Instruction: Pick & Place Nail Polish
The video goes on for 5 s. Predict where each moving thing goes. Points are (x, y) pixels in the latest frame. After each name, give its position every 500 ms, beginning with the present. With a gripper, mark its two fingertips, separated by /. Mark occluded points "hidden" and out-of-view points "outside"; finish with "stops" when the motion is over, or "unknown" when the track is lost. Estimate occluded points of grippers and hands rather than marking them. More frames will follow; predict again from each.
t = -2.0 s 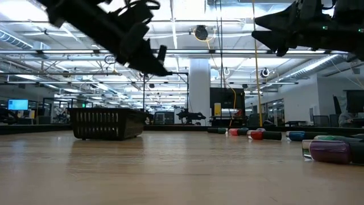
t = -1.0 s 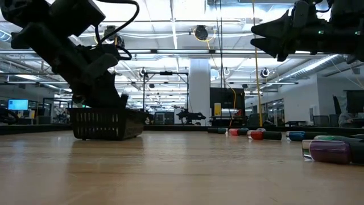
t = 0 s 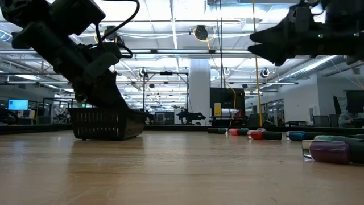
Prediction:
red nail polish bottle: (264, 136) (264, 136) (264, 136) (264, 136) (262, 133) (249, 118) (231, 93) (225, 82) (224, 79) stops
robot's left gripper: (124, 114)/(129, 111) (127, 111)/(131, 108) (142, 94)/(146, 89) (144, 92)/(149, 88) (145, 94)/(150, 90) (146, 93)/(151, 89) (161, 71)/(166, 60) (172, 76)/(178, 66) (209, 90)/(223, 67) (229, 80)/(243, 55) (227, 84)/(240, 64)
robot's right gripper: (250, 36)/(248, 46) (258, 81)/(254, 86) (274, 108)/(271, 110) (273, 139)/(269, 135) (274, 141)/(272, 139) (265, 135)/(264, 134) (231, 91)/(230, 89) (228, 85)/(228, 82) (228, 82)/(227, 80) stops

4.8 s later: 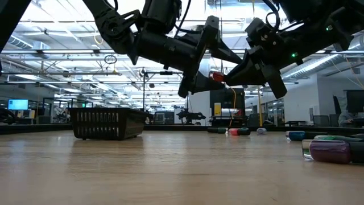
red nail polish bottle: (224, 78) (224, 78) (224, 78) (219, 70) (210, 60) (187, 58) (147, 67) (118, 91) (118, 91) (115, 95) hidden
robot's left gripper: (227, 85)/(242, 61) (229, 81)/(237, 69) (230, 79)/(233, 74) (227, 73)/(230, 69) (218, 45)/(219, 43) (200, 69)/(201, 68) (147, 71)/(148, 69) (126, 91)/(127, 89) (125, 93)/(127, 90) (124, 93)/(127, 90) (127, 90)/(130, 88)
robot's right gripper: (227, 81)/(227, 79) (227, 81)/(227, 79) (227, 81)/(227, 79) (228, 83)/(228, 75) (245, 61)/(247, 59) (257, 55)/(259, 55) stops

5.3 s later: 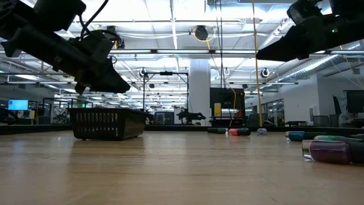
blue nail polish bottle: (307, 136) (307, 136) (307, 136) (307, 136) (307, 136) (302, 136) (251, 90) (246, 83) (246, 82) (244, 79) (242, 76)
robot's left gripper: (128, 91)/(131, 88) (128, 92)/(131, 89) (128, 91)/(131, 89) (128, 91)/(131, 89) (128, 91)/(131, 89) (129, 90)/(132, 87) (146, 61)/(148, 54) (194, 80)/(205, 62) (237, 81)/(249, 60) (241, 84)/(254, 64) (241, 84)/(253, 65)
robot's right gripper: (259, 53)/(257, 55) (274, 82)/(268, 88) (303, 119)/(298, 120) (317, 144)/(310, 141) (317, 145)/(313, 143) (303, 137)/(300, 136) (253, 93)/(251, 91) (246, 86)/(245, 84) (245, 85)/(244, 83) (243, 80)/(242, 78) (242, 79)/(242, 77)

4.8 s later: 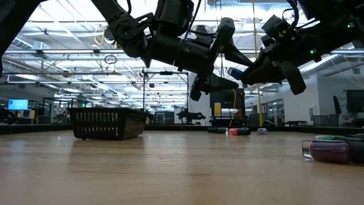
blue nail polish bottle: (242, 76) (241, 77) (241, 77) (234, 74) (197, 62) (157, 62) hidden hidden hidden hidden (114, 100)
robot's left gripper: (241, 85)/(253, 64) (241, 82)/(249, 70) (244, 79)/(246, 75) (236, 74)/(238, 71) (200, 64)/(203, 63) (157, 66)/(159, 65) (132, 74)/(134, 72) (102, 11)/(97, 4) (105, 24)/(101, 17) (115, 101)/(116, 99) (114, 103)/(117, 97)
robot's right gripper: (242, 79)/(242, 77) (242, 79)/(242, 77) (243, 80)/(242, 78) (245, 80)/(245, 75) (262, 66)/(263, 65) (269, 65)/(270, 65) stops

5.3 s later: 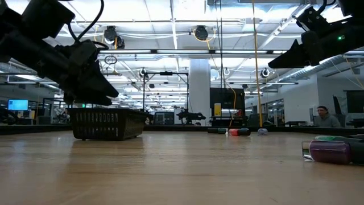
peach nail polish bottle: (330, 147) (330, 147) (330, 147) (330, 147) (318, 135) (265, 83) (237, 65) (224, 57) (222, 53) (223, 52) (223, 48)
robot's left gripper: (113, 104)/(118, 95) (115, 100)/(121, 91) (116, 100)/(121, 91) (116, 99)/(121, 89) (116, 99)/(122, 89) (118, 96)/(123, 87) (122, 87)/(128, 80) (157, 79)/(164, 73) (214, 64)/(223, 59) (226, 58)/(235, 49) (228, 55)/(236, 45)
robot's right gripper: (270, 63)/(271, 64) (289, 64)/(280, 69) (356, 128)/(331, 126) outside/(349, 151) (334, 142)/(328, 141) (248, 80)/(246, 79) (225, 58)/(224, 59) (216, 47)/(214, 48) (217, 43)/(215, 44) (218, 40)/(216, 42) (218, 34)/(216, 36)

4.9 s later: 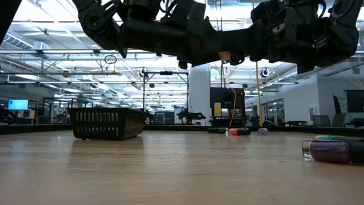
peach nail polish bottle: (224, 48) (222, 47) (222, 47) (214, 59) (171, 44) (121, 22) hidden (113, 99) hidden hidden hidden
robot's left gripper: (228, 55)/(236, 46) (229, 53)/(236, 45) (231, 51)/(234, 48) (224, 64)/(228, 62) (186, 55)/(188, 53) (143, 68)/(142, 62) outside (123, 106)/(124, 100) (122, 116)/(127, 108) (126, 113)/(133, 102) (130, 108)/(137, 98)
robot's right gripper: (219, 36)/(217, 38) (217, 34)/(215, 35) (217, 35)/(215, 36) (228, 31)/(222, 40) (251, 36)/(250, 43) (252, 37)/(250, 44) (252, 38)/(250, 44) (251, 38)/(250, 44) (251, 38)/(250, 44) (251, 43)/(250, 48) (274, 45)/(259, 53)

